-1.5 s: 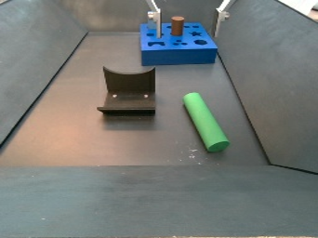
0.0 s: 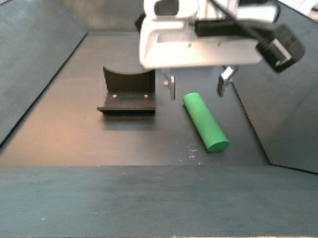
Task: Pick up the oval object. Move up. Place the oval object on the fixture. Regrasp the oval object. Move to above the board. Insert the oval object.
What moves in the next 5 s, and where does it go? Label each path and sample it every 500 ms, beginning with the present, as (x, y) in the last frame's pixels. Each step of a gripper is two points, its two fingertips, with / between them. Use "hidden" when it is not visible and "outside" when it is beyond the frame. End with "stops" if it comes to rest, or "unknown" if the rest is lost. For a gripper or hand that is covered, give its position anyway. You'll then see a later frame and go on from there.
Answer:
green oval peg: (205, 122) (203, 122) (200, 122) (199, 122) (198, 121) (199, 115) (201, 101) (206, 81) (213, 57) (206, 35) (175, 14)
gripper: (175, 97)/(216, 94) (175, 112)/(214, 109) (177, 122)/(214, 119) (187, 121)/(203, 119) (187, 121)/(203, 120) (186, 119)/(203, 117) (189, 103)/(206, 101) (190, 87)/(209, 85) (194, 61)/(215, 60) (180, 29)/(202, 30) (154, 1)/(173, 3)

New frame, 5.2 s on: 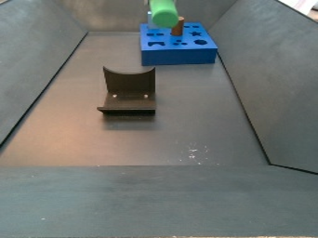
green oval peg: (162, 6) (148, 16) (133, 26) (130, 37) (132, 68) (131, 71) (130, 74) stops
gripper: (149, 5)/(168, 7) (135, 22)/(154, 24) (123, 21)/(142, 22) (119, 31)/(138, 31) (121, 61)/(138, 60) (121, 74)/(136, 74) (110, 72)/(145, 72) (105, 48)/(144, 48) (111, 34)/(152, 32) (133, 35)/(174, 33) (159, 47)/(196, 48)

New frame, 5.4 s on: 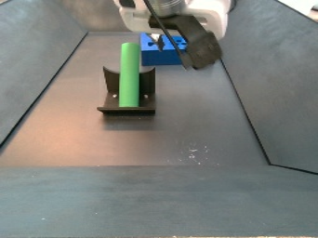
gripper: (163, 49)/(195, 53) (165, 52)/(193, 57) (167, 54)/(189, 57) (169, 57)/(183, 54) (175, 60)/(178, 47) (179, 62)/(178, 47) (178, 62)/(180, 47) (168, 61)/(171, 46) (153, 60)/(152, 46) (142, 61)/(138, 46) (132, 59)/(129, 50)

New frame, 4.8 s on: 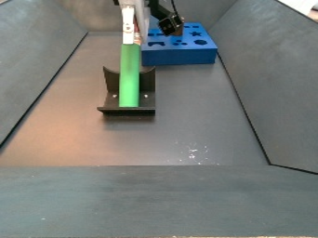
green oval peg: (130, 76) (125, 65) (119, 37) (138, 22) (157, 7) hidden hidden hidden hidden hidden hidden
gripper: (136, 61)/(130, 47) (129, 49)/(126, 42) (123, 20)/(118, 10) outside outside outside outside outside outside outside outside

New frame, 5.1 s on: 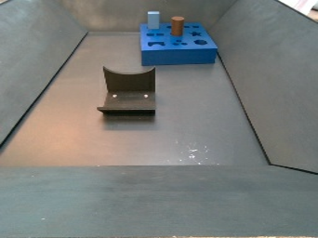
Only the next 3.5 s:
green oval peg: hidden hidden (180, 0) (179, 2) (175, 3) (173, 6) (172, 10) (172, 16)

